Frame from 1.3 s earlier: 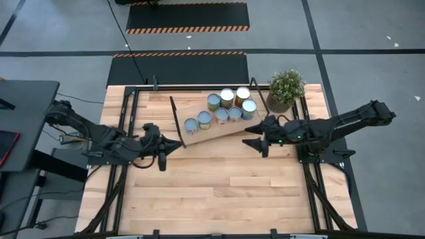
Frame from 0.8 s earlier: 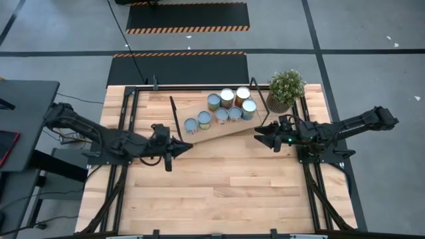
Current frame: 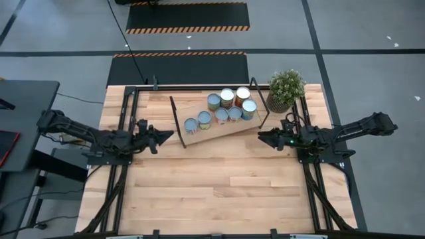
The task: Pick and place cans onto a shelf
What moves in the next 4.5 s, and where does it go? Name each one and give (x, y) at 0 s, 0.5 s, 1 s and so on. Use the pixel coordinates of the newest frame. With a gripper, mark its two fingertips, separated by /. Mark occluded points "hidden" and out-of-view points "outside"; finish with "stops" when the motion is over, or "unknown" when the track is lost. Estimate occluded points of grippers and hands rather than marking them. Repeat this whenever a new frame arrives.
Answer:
robot's left gripper: (173, 132)/(173, 132) (172, 137)/(172, 137) (170, 141)/(170, 141) stops
robot's right gripper: (258, 136)/(258, 132) (257, 141)/(257, 138) (258, 151)/(257, 141) stops

